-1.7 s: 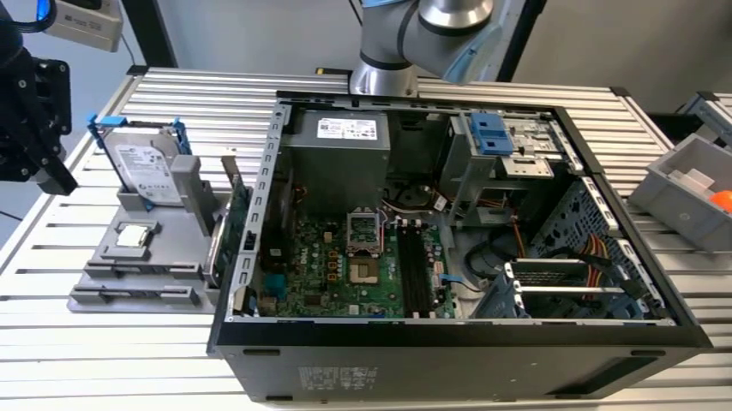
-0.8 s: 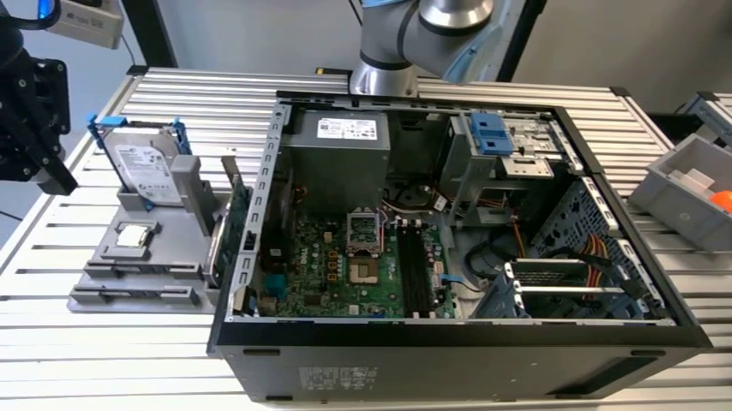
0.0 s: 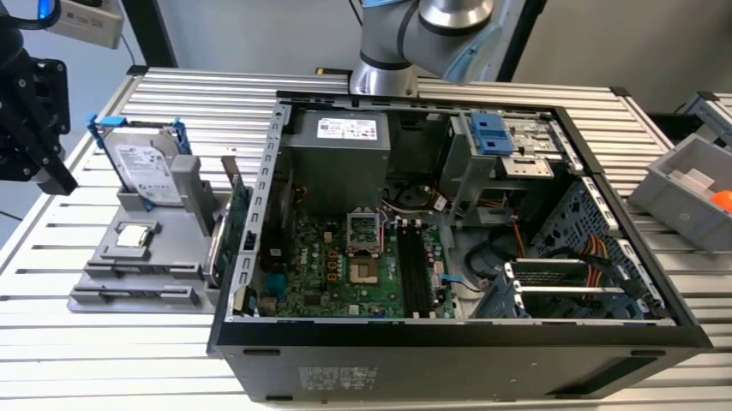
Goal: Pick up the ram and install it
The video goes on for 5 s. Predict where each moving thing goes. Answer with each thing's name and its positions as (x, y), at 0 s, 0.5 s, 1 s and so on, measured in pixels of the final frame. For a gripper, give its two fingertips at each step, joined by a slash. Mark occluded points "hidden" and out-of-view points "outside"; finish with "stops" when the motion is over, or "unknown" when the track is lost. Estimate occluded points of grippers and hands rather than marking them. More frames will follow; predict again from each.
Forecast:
gripper: (64, 187)/(64, 187) (65, 187)/(65, 187) (65, 187)/(65, 187) (65, 187)/(65, 187) (65, 187)/(65, 187) (75, 143)/(35, 217) stops

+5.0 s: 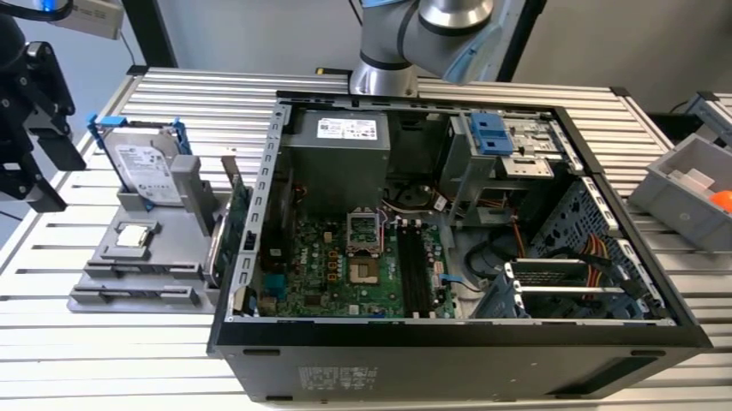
gripper: (75, 143)/(38, 217) (78, 139)/(43, 213) (78, 139)/(44, 213) (78, 139)/(44, 213) (79, 141)/(46, 216) (81, 143)/(47, 217) (81, 145)/(48, 219) (82, 146)/(49, 220) stops

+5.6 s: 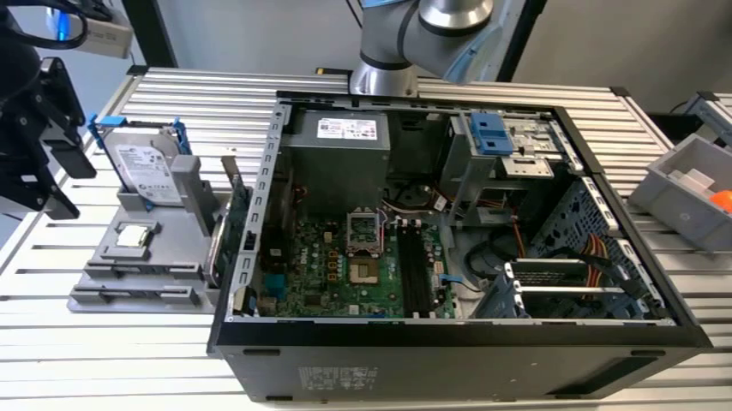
gripper: (85, 151)/(54, 225) (86, 152)/(55, 226) (87, 154)/(56, 227) (88, 155)/(57, 228) (89, 156)/(58, 229) (90, 158)/(59, 231) (91, 159)/(60, 232) (92, 161)/(62, 234) stops

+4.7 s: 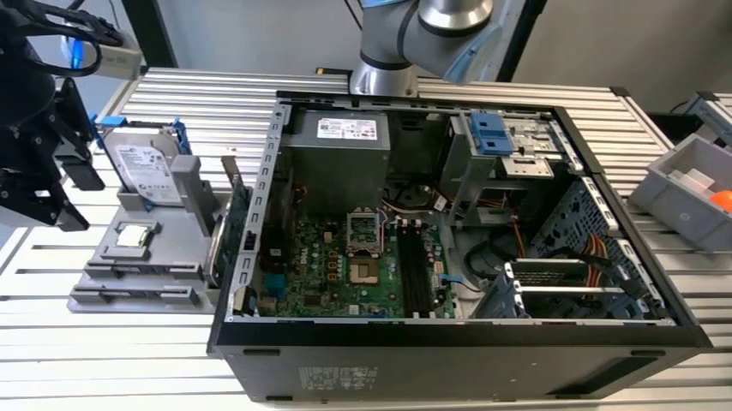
gripper: (94, 164)/(65, 237) (95, 166)/(66, 238) (96, 167)/(67, 240) (97, 169)/(68, 241) (98, 170)/(69, 243) (98, 171)/(70, 244) (99, 172)/(71, 244) (99, 173)/(72, 245) stops

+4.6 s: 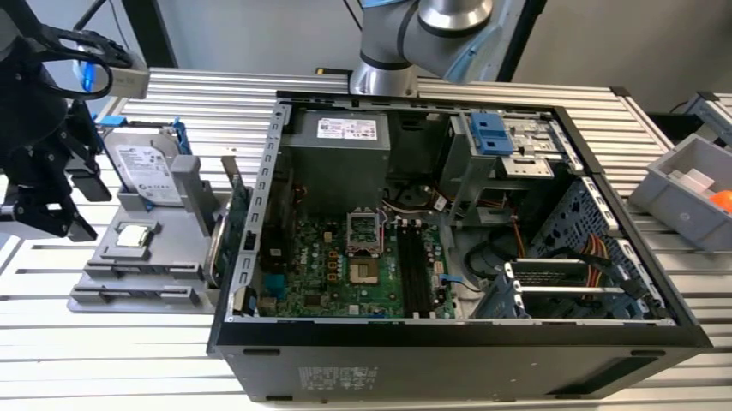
gripper: (101, 176)/(74, 248) (102, 177)/(75, 249) (103, 179)/(76, 250) (104, 181)/(78, 252) (106, 179)/(79, 251) (109, 179)/(79, 250) (111, 180)/(79, 252) (113, 183)/(81, 254) stops

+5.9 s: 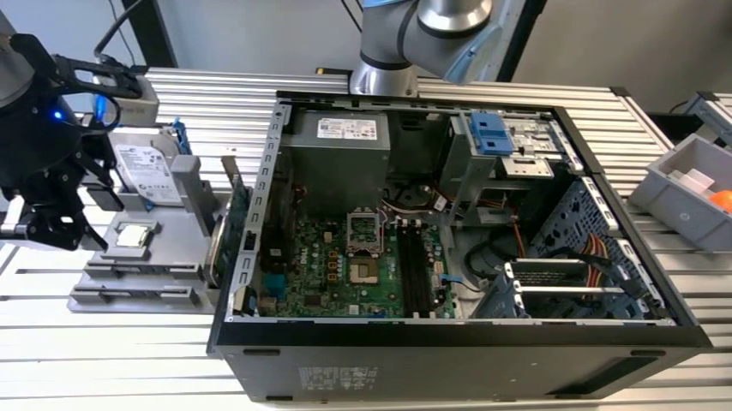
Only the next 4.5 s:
gripper: (115, 187)/(84, 258) (116, 189)/(86, 260) (117, 190)/(87, 261) (119, 193)/(89, 263) (120, 196)/(90, 265) (120, 197)/(91, 267) (121, 200)/(92, 269) (122, 202)/(94, 271) stops

